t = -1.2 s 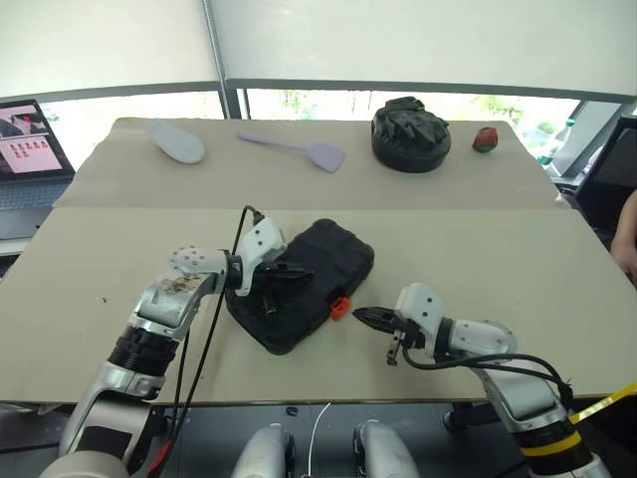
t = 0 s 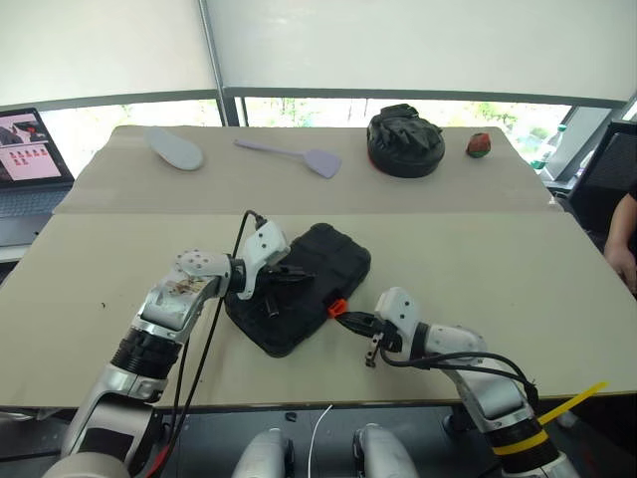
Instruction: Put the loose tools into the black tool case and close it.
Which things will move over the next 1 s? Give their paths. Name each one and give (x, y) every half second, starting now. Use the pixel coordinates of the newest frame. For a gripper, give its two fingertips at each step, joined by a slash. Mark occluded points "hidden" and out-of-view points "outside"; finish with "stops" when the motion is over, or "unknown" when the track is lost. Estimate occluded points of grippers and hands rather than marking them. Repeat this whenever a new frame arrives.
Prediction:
orange tool case latch: (337, 308) (331, 305) (325, 303)
right gripper: (335, 318)/(336, 316) (329, 315)/(330, 312) (324, 312)/(325, 309)

